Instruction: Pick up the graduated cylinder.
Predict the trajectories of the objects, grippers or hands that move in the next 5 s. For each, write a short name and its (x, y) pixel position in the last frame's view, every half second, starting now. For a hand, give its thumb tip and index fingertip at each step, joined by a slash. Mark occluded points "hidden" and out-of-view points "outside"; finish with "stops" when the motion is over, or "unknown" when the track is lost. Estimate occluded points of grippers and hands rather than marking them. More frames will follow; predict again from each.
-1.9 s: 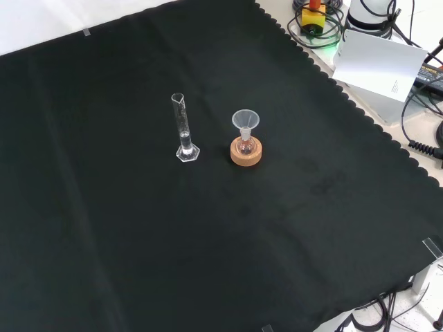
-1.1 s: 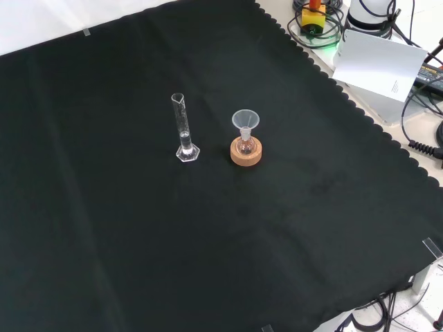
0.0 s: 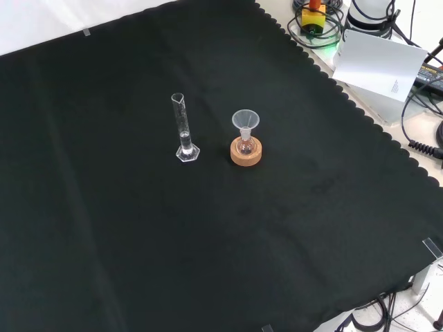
white five-fingered robot hand: outside outside (191, 52)/(144, 49) (189, 55)/(140, 46) (195, 70)/(145, 62) (205, 94)/(157, 93) (204, 102)/(158, 102) (204, 109)/(157, 109) (205, 114)/(158, 114) (204, 115)/(158, 117) (203, 118)/(158, 120)

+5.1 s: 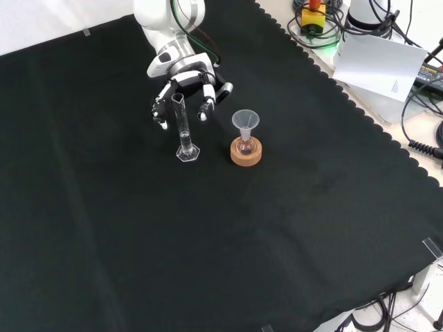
glass graduated cylinder: (183, 128) (183, 128) (183, 128) (183, 128) (183, 128) (183, 128) (183, 127) (180, 125) (181, 124) (181, 124) (179, 115)
white five-fingered robot hand: (203, 118)/(159, 121) (202, 121)/(159, 124) (201, 123)/(160, 127) (199, 125)/(161, 128) (195, 127)/(162, 129) (193, 127)/(162, 129) (192, 128)/(162, 129) (189, 128)/(169, 129) (189, 130)/(174, 129) (190, 131)/(173, 128) (188, 122)/(170, 120)

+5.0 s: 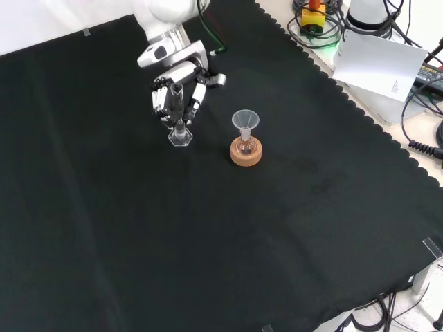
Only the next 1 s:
glass graduated cylinder: (179, 115) (179, 102) (187, 91)
white five-fingered robot hand: (188, 122)/(170, 120) (189, 110)/(171, 108) (197, 99)/(179, 98)

